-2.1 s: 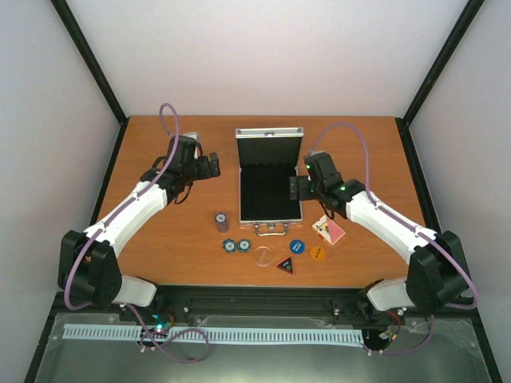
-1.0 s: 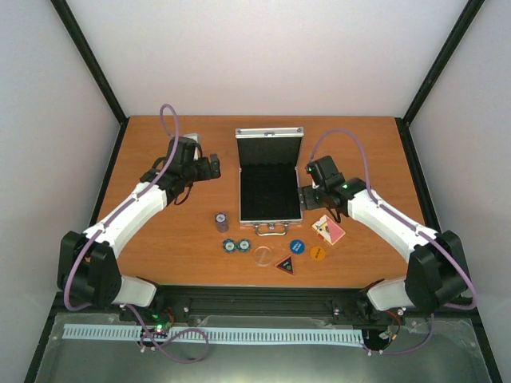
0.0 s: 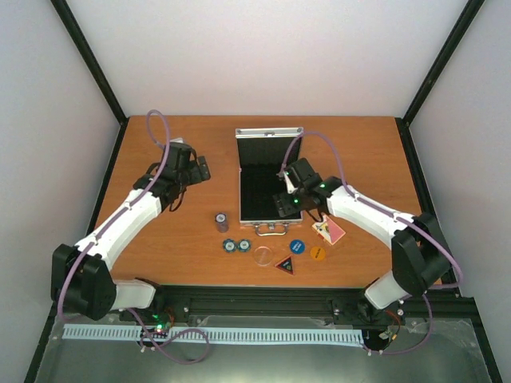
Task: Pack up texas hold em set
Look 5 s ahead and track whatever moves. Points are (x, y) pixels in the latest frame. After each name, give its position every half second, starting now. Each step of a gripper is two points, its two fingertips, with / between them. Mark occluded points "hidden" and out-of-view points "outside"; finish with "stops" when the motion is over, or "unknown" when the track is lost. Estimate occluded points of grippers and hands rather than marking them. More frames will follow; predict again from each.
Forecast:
robot's left gripper: (174, 171)/(202, 163) (160, 180)/(188, 167) (158, 179)/(186, 166) (158, 179)/(186, 166) (158, 180)/(185, 166) (157, 181)/(184, 167) (157, 181)/(184, 167) (157, 181)/(185, 168) (159, 181)/(186, 168) stops
robot's right gripper: (276, 205)/(296, 199) (227, 215)/(243, 204) (211, 223)/(226, 209) (216, 228)/(230, 214) (215, 228)/(229, 214) (216, 226)/(225, 217) (218, 224)/(226, 216) (228, 199)/(237, 191) (248, 184)/(258, 178) (241, 175)/(251, 170) (241, 177)/(250, 173)

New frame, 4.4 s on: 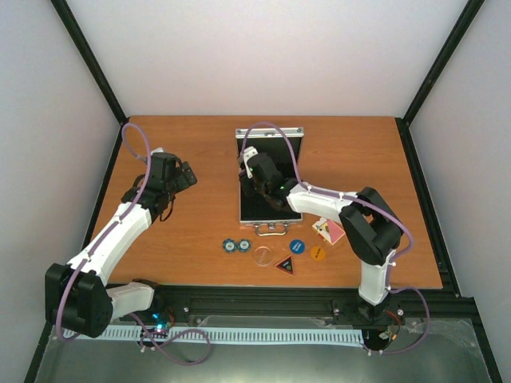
robot's right gripper: (241, 175)/(251, 169) (241, 177)/(250, 173) (243, 181)/(253, 177) (241, 181)/(251, 177) (237, 188)/(252, 182) (235, 180)/(253, 171) (231, 214)/(250, 205) (229, 212)/(247, 204) (229, 208)/(247, 200) (231, 204)/(251, 195) (233, 214)/(252, 203)

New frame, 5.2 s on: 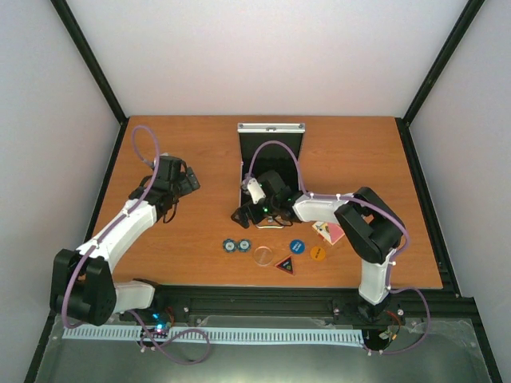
robot's left gripper: (164, 188)/(191, 176) (165, 187)/(191, 175) (165, 186)/(192, 173) (165, 185)/(192, 172) (162, 182)/(189, 169) (158, 181)/(185, 168) stops
robot's right gripper: (232, 219)/(250, 206) (230, 226)/(248, 212) (232, 213)/(252, 198) (236, 236)/(254, 215) (244, 252)/(258, 234) (237, 257)/(250, 237) (238, 255)/(252, 235) (238, 255)/(251, 236) (239, 253)/(250, 237) (239, 251)/(248, 238) (239, 249)/(245, 240)

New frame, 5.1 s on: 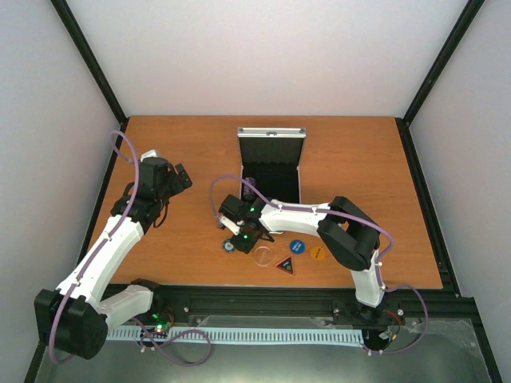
robot's left gripper: (155, 182)/(183, 169) (155, 182)/(183, 169) (157, 188)/(185, 176) (163, 196)/(190, 184) stops
robot's right gripper: (239, 248)/(245, 240) (243, 247)/(249, 239) (244, 237)/(251, 229) (244, 227)/(251, 220) (242, 215)/(250, 209) (241, 205)/(250, 199) (244, 204)/(253, 200) (243, 201)/(252, 197) (240, 203)/(250, 199) (236, 205)/(246, 202) (233, 206)/(247, 201)

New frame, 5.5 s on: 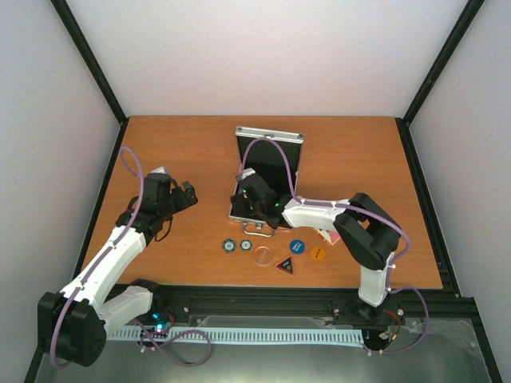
robot's left gripper: (166, 199)/(192, 187) (165, 188)/(191, 176) (170, 170)/(198, 159) (170, 174)/(198, 164) (171, 178)/(199, 168) (173, 184)/(201, 173) (176, 186)/(203, 175) (177, 186)/(204, 176) (178, 187)/(204, 176) (183, 166)/(210, 157) (179, 155)/(208, 147)
robot's right gripper: (231, 200)/(250, 193) (241, 189)/(260, 183) (245, 204)/(260, 198) (245, 215)/(259, 209) (242, 211)/(256, 205) (240, 206)/(255, 201) (243, 197)/(259, 191) (250, 200)/(265, 194) (259, 211)/(274, 205) (245, 186)/(261, 180) (243, 188)/(258, 183)

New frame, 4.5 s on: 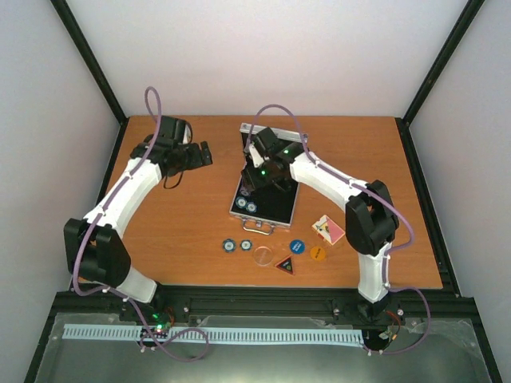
robot's left gripper: (183, 164)/(210, 156) (179, 153)/(208, 145) (185, 154)/(213, 147) (188, 163)/(215, 155) (190, 160)/(217, 151) (187, 165)/(214, 156) (187, 165)/(214, 157) (187, 166)/(214, 157) (187, 167)/(214, 159) stops
robot's right gripper: (244, 185)/(261, 179) (243, 189)/(259, 184) (249, 202)/(264, 197) (251, 214)/(269, 209) (246, 204)/(264, 200) (242, 207)/(259, 202) (244, 210)/(260, 205) (242, 211)/(258, 206) (246, 211)/(257, 208) (251, 209)/(255, 207) (246, 205)/(258, 200)

